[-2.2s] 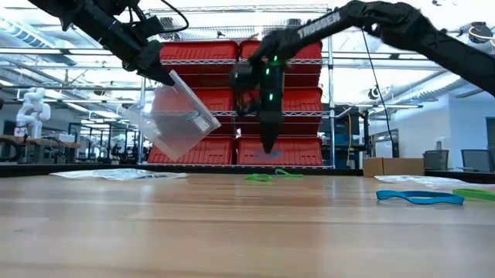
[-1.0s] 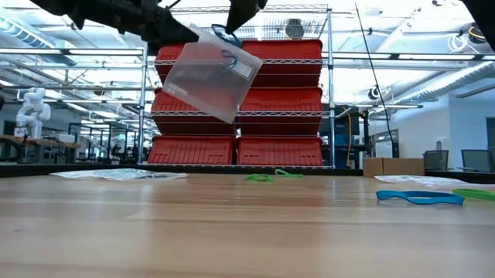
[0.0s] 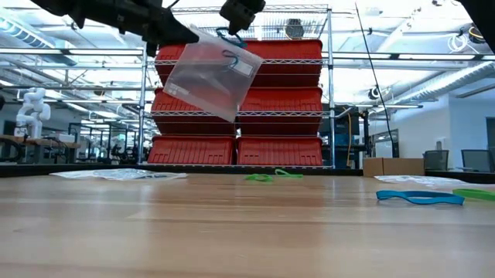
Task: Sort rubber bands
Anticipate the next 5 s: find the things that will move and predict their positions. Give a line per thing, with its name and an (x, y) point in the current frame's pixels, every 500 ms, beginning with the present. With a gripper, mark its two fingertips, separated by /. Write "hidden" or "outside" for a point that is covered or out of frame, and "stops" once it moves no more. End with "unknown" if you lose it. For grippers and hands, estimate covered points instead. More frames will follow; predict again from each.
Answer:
clear plastic zip bag: (212, 76) (217, 76) (215, 77) (214, 79) (213, 80) (213, 79) (213, 78) (212, 79) (212, 79) (213, 79) (215, 105)
blue rubber band: (230, 37) (230, 36) (231, 39) (231, 41) (231, 43) (230, 43) (230, 43) (229, 45) (228, 47) (232, 43) (253, 78)
blue rubber band: (230, 59) (234, 62) (232, 65) (231, 67) (230, 69) (230, 68) (231, 67) (230, 67) (230, 68) (230, 69) (235, 96)
robot's left gripper: (197, 40)/(197, 40) (203, 41)/(203, 41) (200, 45)/(200, 45) (200, 48)/(200, 48) (201, 45)/(201, 45) (201, 44)/(201, 44) (201, 44)/(201, 44) (200, 45)/(200, 45) (200, 45)/(200, 45) (201, 46)/(201, 46) (206, 65)/(206, 65)
robot's right gripper: (232, 32)/(232, 32) (232, 32)/(232, 32) (230, 35)/(230, 35) (234, 34)/(234, 34) (233, 36)/(233, 36) (233, 34)/(233, 34) (232, 35)/(232, 35) (231, 34)/(231, 34) (231, 38)/(231, 38) (233, 38)/(233, 38) (255, 72)/(255, 72)

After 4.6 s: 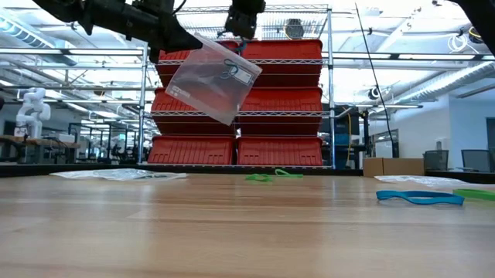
clear plastic zip bag: (213, 79) (216, 111) (219, 124) (236, 126) (240, 119) (240, 118) (239, 119) (240, 118) (240, 117) (236, 115) (232, 116)
blue rubber band: (233, 42) (258, 86) (268, 99) (259, 69) (260, 74) (259, 78) (257, 82) (256, 81) (254, 80) (250, 86) (241, 90)
blue rubber band: (230, 69) (236, 103) (239, 110) (252, 118) (258, 109) (258, 108) (256, 110) (257, 109) (257, 107) (251, 110) (248, 113)
robot's left gripper: (200, 46)/(200, 46) (206, 75)/(206, 75) (208, 87)/(208, 87) (224, 89)/(224, 89) (226, 83)/(226, 83) stops
robot's right gripper: (236, 35)/(236, 35) (260, 79)/(260, 79) (268, 89)/(268, 89) (263, 66)/(263, 66) (262, 69)/(262, 69) (258, 74)/(258, 74) (254, 74)/(254, 74) (256, 65)/(256, 65) (259, 69)/(259, 69) (247, 73)/(247, 73) (239, 82)/(239, 82)

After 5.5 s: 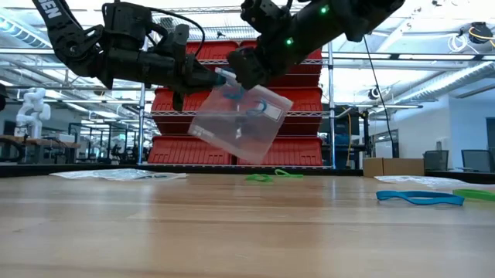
clear plastic zip bag: (239, 117) (240, 118) (228, 117) (219, 114) (225, 115) (232, 117) (238, 118) (234, 119) (227, 118) (224, 118) (226, 127)
blue rubber band: (230, 84) (236, 82) (240, 93) (242, 99) (245, 101) (243, 96) (245, 96) (247, 101) (247, 103) (247, 99) (261, 109)
blue rubber band: (256, 107) (258, 108) (245, 118) (237, 121) (243, 120) (248, 116) (255, 112) (253, 114) (247, 118) (244, 122) (246, 133)
robot's right gripper: (240, 78)/(240, 78) (245, 74)/(245, 74) (247, 90)/(247, 90) (241, 94)/(241, 94) (246, 93)/(246, 93) (248, 89)/(248, 89) (249, 89)/(249, 89) (246, 82)/(246, 82) (251, 92)/(251, 92) (242, 98)/(242, 98) (239, 100)/(239, 100)

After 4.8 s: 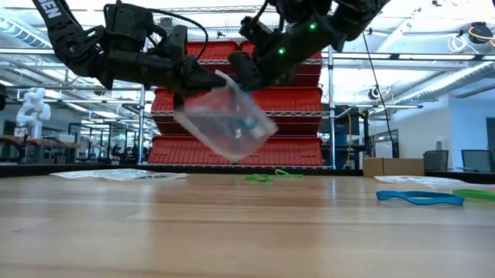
clear plastic zip bag: (226, 117) (227, 141) (226, 140) (225, 139) (225, 136) (234, 135) (231, 137) (227, 133) (223, 130) (213, 137) (207, 128)
blue rubber band: (247, 90) (282, 137) (290, 156) (298, 175) (302, 182) stops
blue rubber band: (246, 123) (247, 148) (247, 148) (247, 148) (247, 145) (257, 140) (253, 141) (249, 134) (245, 127) (236, 151) (230, 144)
green rubber band: (258, 178) (259, 177) (258, 177) (257, 177) (258, 178) (275, 175) (271, 177) (267, 177) (263, 178) stops
robot's left gripper: (226, 83)/(226, 83) (218, 112)/(218, 111) (216, 114)/(216, 114) (217, 112)/(217, 112) (223, 101)/(223, 101) (223, 102)/(223, 102) (223, 102)/(223, 102) (223, 101)/(223, 101) (223, 95)/(223, 95) stops
robot's right gripper: (230, 90)/(230, 90) (283, 131)/(283, 131) (331, 180)/(332, 179) (252, 106)/(258, 108) (236, 107)/(239, 107) (248, 88)/(250, 89) (247, 102)/(248, 102) (239, 107)/(239, 107) (239, 109)/(239, 109) (239, 126)/(239, 126) (227, 109)/(230, 110)

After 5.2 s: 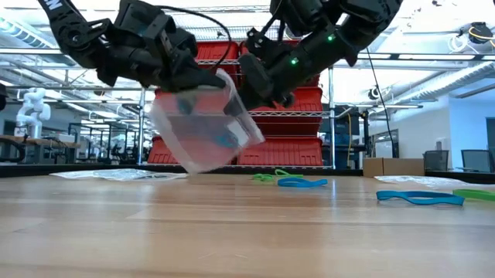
clear plastic zip bag: (205, 124) (213, 127) (235, 126) (234, 126) (216, 114) (213, 121) (213, 123) (209, 122) (208, 119) (215, 119) (213, 120)
blue rubber band: (302, 182) (302, 182) (302, 182) (302, 182) (302, 182) (302, 183) (275, 123) (240, 78) (230, 86) (228, 77) (227, 76)
blue rubber band: (227, 140) (239, 145) (267, 139) (259, 147) (238, 131) (236, 142) (235, 144) (227, 146) (222, 148) (232, 146) (233, 147)
green rubber band: (263, 178) (263, 178) (275, 177) (272, 178) (263, 178) stops
robot's left gripper: (225, 86)/(224, 86) (222, 86)/(222, 85) (222, 86)/(222, 86) (220, 91)/(220, 91) (198, 71)/(198, 71) (198, 80)/(198, 80) stops
robot's right gripper: (226, 110)/(232, 111) (221, 98)/(225, 102) (238, 74)/(243, 83) (300, 89)/(296, 96) (306, 179)/(301, 173) (303, 195)/(301, 193) (268, 113)/(268, 113) (232, 75)/(232, 75) (221, 80)/(221, 80) (219, 63)/(219, 63) (221, 68)/(221, 68)

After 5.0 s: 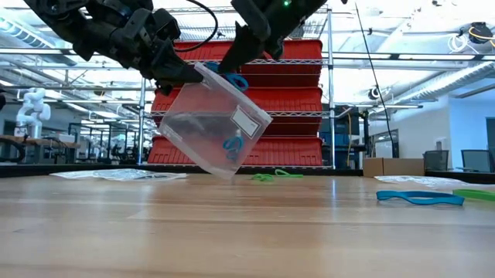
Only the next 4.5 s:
clear plastic zip bag: (213, 120) (212, 121) (210, 122) (212, 119) (221, 111) (220, 114) (216, 118) (213, 123) stops
blue rubber band: (227, 76) (228, 82) (230, 88) (237, 101) (251, 124) (244, 124) (237, 131) (231, 139) stops
blue rubber band: (233, 147) (234, 147) (235, 147) (238, 142) (247, 130) (238, 139) (234, 145) (230, 150) stops
blue rubber band: (420, 198) (420, 198) (420, 198) (420, 198) (420, 198) (420, 198) (420, 198) (419, 198) (366, 171) (326, 151)
robot's left gripper: (201, 80)/(201, 80) (201, 80)/(201, 80) (201, 81)/(201, 81) (201, 79)/(201, 79) (206, 70)/(206, 70) (203, 72)/(203, 72) (200, 80)/(200, 80) (198, 83)/(198, 83) stops
robot's right gripper: (221, 68)/(221, 68) (220, 74)/(220, 74) (222, 87)/(222, 87) (224, 93)/(225, 93) (221, 72)/(227, 75) (296, 59)/(291, 71) (389, 161)/(374, 165) (408, 205)/(396, 198) (395, 191)/(395, 191) (263, 104)/(263, 104)

